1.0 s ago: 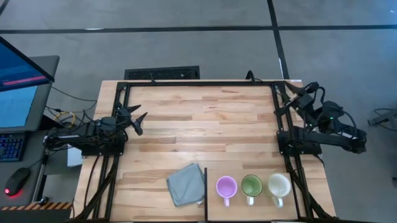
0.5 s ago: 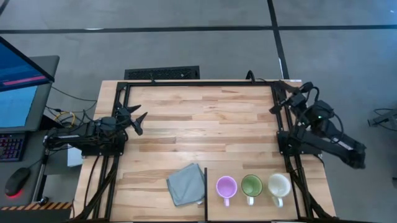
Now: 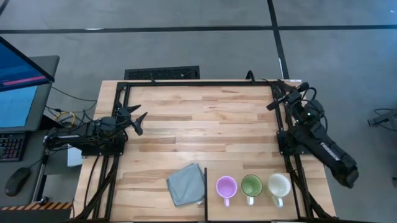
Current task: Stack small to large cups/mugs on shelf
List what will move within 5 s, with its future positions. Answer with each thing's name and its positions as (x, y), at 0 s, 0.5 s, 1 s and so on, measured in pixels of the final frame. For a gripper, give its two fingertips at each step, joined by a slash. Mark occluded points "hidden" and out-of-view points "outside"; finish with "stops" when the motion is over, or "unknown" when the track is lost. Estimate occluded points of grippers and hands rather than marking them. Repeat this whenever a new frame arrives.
robot's left gripper: (141, 105)/(147, 111) (139, 99)/(146, 106) (134, 90)/(141, 96) (136, 89)/(143, 95) (134, 88)/(141, 94) (136, 91)/(143, 97) (136, 92)/(143, 97) (141, 95)/(147, 101) stops

